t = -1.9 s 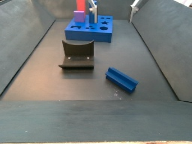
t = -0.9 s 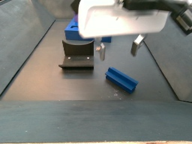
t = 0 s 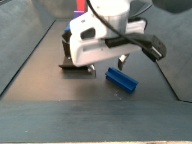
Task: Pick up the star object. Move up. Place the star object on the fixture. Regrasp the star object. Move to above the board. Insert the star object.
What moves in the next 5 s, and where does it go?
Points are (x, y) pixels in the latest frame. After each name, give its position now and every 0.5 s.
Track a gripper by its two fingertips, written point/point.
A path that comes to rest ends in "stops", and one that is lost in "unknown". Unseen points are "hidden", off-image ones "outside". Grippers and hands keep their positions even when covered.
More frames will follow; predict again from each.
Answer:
blue star peg: (121, 80) (121, 80) (121, 80) (122, 80) (122, 79) (122, 76) (124, 71) (126, 65) (128, 55) (126, 43) (116, 29)
gripper: (96, 77)/(118, 70) (98, 79)/(119, 71) (108, 81)/(127, 72) (108, 83)/(126, 74) (112, 79)/(120, 75) (112, 79)/(120, 75) (113, 74)/(121, 70) (114, 65)/(123, 61) (115, 55)/(124, 51) (117, 43)/(128, 39) (112, 29)/(123, 27)

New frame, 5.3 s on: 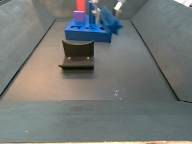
blue star peg: (110, 20) (92, 19) (82, 15) (80, 15) (78, 15) (78, 25) (78, 41) (78, 51) stops
gripper: (98, 23)/(110, 22) (85, 21)/(96, 22) (76, 15)/(88, 16) (71, 14)/(82, 15) (71, 13)/(83, 13) (73, 23)/(84, 23) (73, 40)/(83, 39) (73, 48)/(82, 47) (66, 44)/(87, 43) (63, 29)/(87, 28) (61, 9)/(86, 7)

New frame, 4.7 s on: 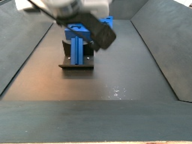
gripper: (62, 22)/(86, 21) (63, 4)/(88, 2) (63, 5)/(87, 3) (63, 7)/(88, 3) (62, 6)/(88, 3) (63, 5)/(89, 3) (62, 4)/(89, 2) (65, 16)/(91, 13) (68, 34)/(91, 31) (69, 46)/(90, 44) (74, 47)/(84, 46)

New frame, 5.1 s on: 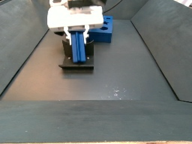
blue star peg: (78, 47) (78, 29) (77, 11) (77, 1) hidden hidden hidden hidden hidden (105, 1) (105, 6)
gripper: (74, 43)/(84, 42) (73, 26)/(85, 25) (72, 4)/(85, 4) outside outside outside outside outside outside outside (101, 5)/(107, 6)

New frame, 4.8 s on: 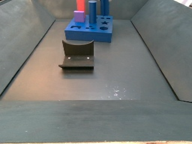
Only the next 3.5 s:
blue star peg: (105, 4) (105, 10) (104, 14) (105, 14) (106, 14) (107, 14) stops
gripper: (101, 2)/(108, 2) (101, 6)/(107, 7) (101, 9)/(107, 10) (102, 9)/(107, 10) (103, 9)/(108, 10) (104, 9)/(109, 10) (105, 9)/(110, 10) (106, 13)/(111, 15)

